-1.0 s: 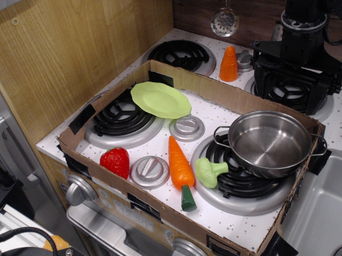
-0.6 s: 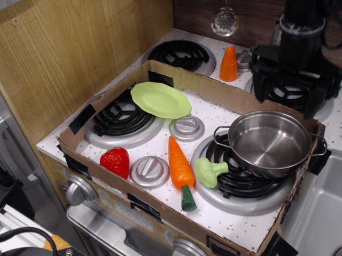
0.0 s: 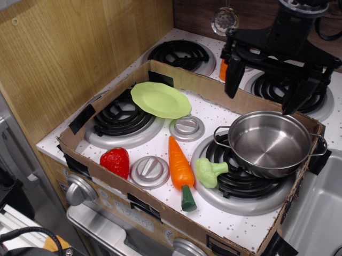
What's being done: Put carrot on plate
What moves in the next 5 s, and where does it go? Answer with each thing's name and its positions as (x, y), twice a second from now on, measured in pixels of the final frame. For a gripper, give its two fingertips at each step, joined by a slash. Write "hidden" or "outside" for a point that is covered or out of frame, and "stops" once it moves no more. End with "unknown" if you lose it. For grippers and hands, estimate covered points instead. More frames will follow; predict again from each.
orange toy carrot with green stem: (181, 172) (181, 172) (181, 172) (181, 172) (181, 172) (181, 172) (180, 173) (172, 163) (165, 120) (159, 86) (150, 75)
black robot gripper: (231, 97)/(286, 114) (196, 148)/(254, 162) (169, 187)/(227, 204) (163, 196)/(216, 211) (164, 186)/(214, 203) (157, 200)/(202, 215) (160, 205)/(195, 218) (159, 196)/(182, 204) (150, 148)/(169, 155) (147, 111)/(164, 116) (146, 97)/(165, 97)

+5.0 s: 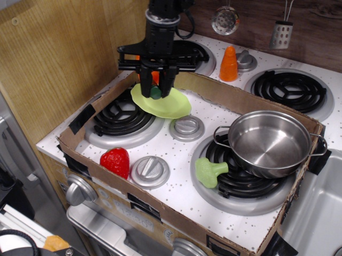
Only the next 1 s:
orange toy carrot with green stem: (150, 75) (176, 97) (185, 101)
black robot gripper: (146, 97)/(165, 97) (181, 117)/(197, 116) (192, 119)/(215, 117)

